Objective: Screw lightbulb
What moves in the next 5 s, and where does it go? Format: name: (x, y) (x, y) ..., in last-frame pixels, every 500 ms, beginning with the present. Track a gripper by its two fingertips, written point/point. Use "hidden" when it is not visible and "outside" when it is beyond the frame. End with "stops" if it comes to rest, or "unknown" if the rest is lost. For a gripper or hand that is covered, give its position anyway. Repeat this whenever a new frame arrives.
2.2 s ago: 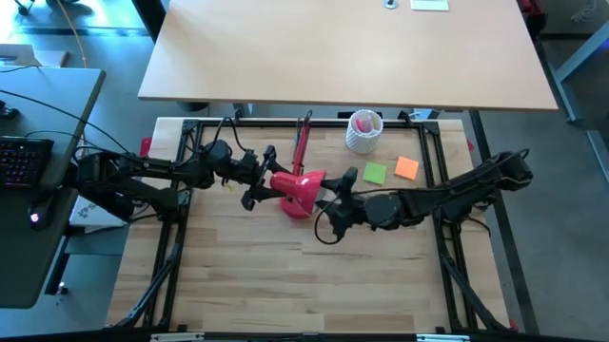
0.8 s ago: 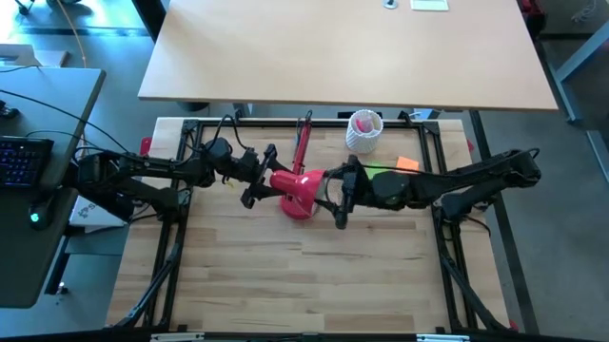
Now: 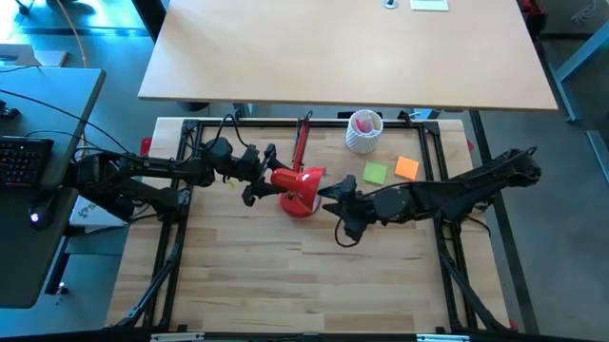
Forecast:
robot's right gripper: (323, 205)/(318, 192) (315, 187)/(314, 175) (307, 190)/(311, 174) (305, 192)/(309, 177) (321, 188)/(323, 171) (352, 160)/(355, 143) (359, 179)/(360, 159) (360, 201)/(362, 183) (348, 210)/(348, 190) (322, 194)/(322, 179) (314, 188)/(313, 175)

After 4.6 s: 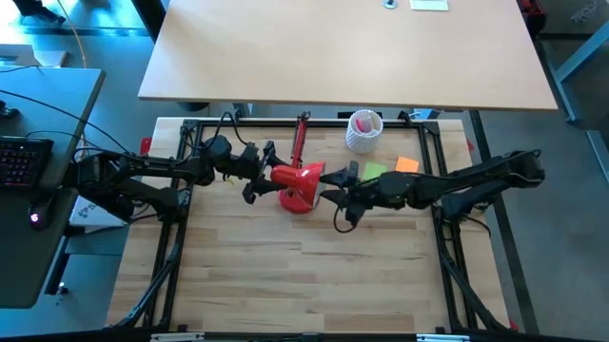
robot's right gripper: (319, 193)/(318, 180) (313, 188)/(314, 174) (310, 184)/(314, 170) (318, 186)/(320, 168) (327, 192)/(327, 174) (321, 189)/(318, 174) (315, 190)/(313, 177) (309, 187)/(313, 171) (325, 187)/(327, 167) (318, 191)/(314, 184) (312, 189)/(313, 174)

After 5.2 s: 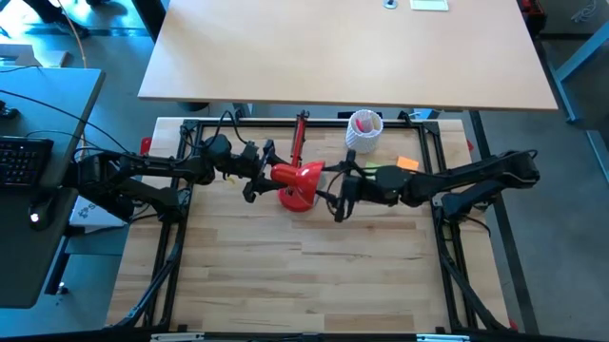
robot's right gripper: (310, 188)/(313, 170) (328, 191)/(326, 178) (319, 186)/(315, 180) (313, 193)/(315, 175) (328, 192)/(328, 175) (319, 182)/(316, 178) (312, 189)/(315, 172) (333, 189)/(336, 171) (334, 198)/(333, 182) (320, 192)/(317, 181) (315, 193)/(316, 175)

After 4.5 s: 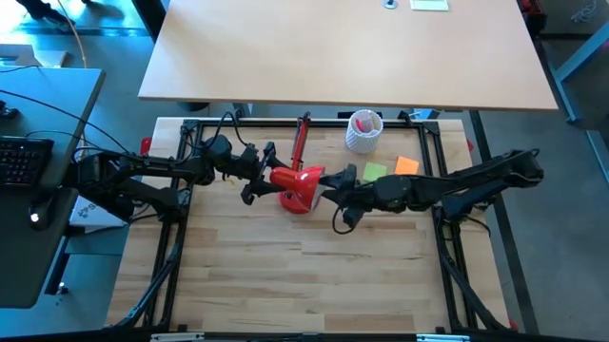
white lightbulb: (307, 185) (308, 186) (308, 186) (308, 186) (309, 187) (309, 187) (309, 186) (309, 183) (305, 180) (296, 178) (296, 178)
robot's left gripper: (293, 175)/(287, 189) (293, 176)/(287, 191) (293, 177)/(287, 191) (294, 175)/(288, 190) (294, 175)/(288, 190) (294, 176)/(289, 191) (294, 177)/(288, 192) (294, 172)/(288, 189) (279, 160)/(280, 176) (259, 152)/(270, 168) (274, 190)/(285, 205)
robot's right gripper: (320, 192)/(317, 181) (315, 193)/(316, 175) (324, 185)/(328, 165) (327, 197)/(324, 185) (316, 192)/(315, 180) (314, 191)/(319, 172) (332, 196)/(332, 180) (339, 189)/(341, 172) (345, 180)/(350, 163) (356, 178)/(362, 161) (332, 205)/(337, 188)

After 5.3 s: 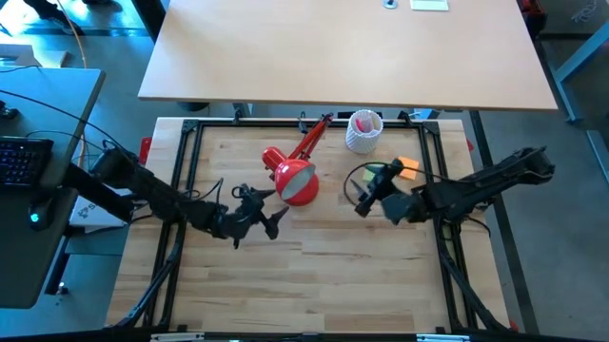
robot's left gripper: (276, 191)/(288, 206) (278, 182)/(287, 198) (277, 175)/(282, 194) (265, 183)/(265, 203) (262, 171)/(258, 191) (268, 164)/(260, 183) (280, 160)/(270, 178) (283, 164)/(271, 183) (286, 163)/(276, 182) (286, 163)/(275, 183) (284, 167)/(272, 186)
robot's right gripper: (351, 179)/(362, 166) (344, 177)/(349, 160) (326, 171)/(332, 158) (326, 203)/(333, 187) (321, 221)/(327, 204) (322, 220)/(328, 204) (315, 213)/(320, 197) (315, 215)/(320, 199) (310, 193)/(320, 177) (299, 179)/(310, 164) (303, 174)/(310, 157)

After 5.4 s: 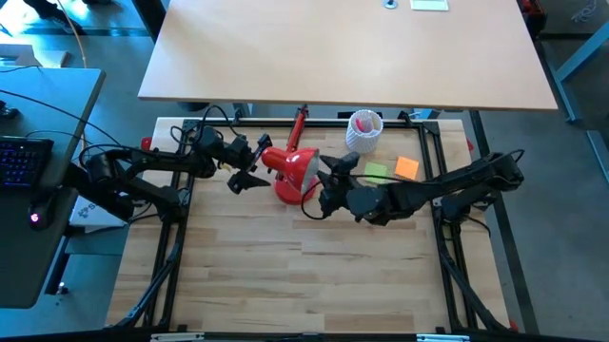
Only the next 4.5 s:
robot's left gripper: (284, 166)/(271, 184) (281, 162)/(269, 181) (289, 153)/(277, 171) (288, 150)/(273, 168) (286, 157)/(274, 171) (293, 160)/(283, 174) stops
robot's right gripper: (318, 171)/(321, 158) (331, 197)/(338, 180) (332, 207)/(339, 190) (339, 204)/(345, 187) (338, 207)/(346, 192) (321, 190)/(333, 175) (312, 186)/(323, 170) (310, 176)/(320, 160) (305, 177)/(312, 155) (318, 173)/(319, 160)

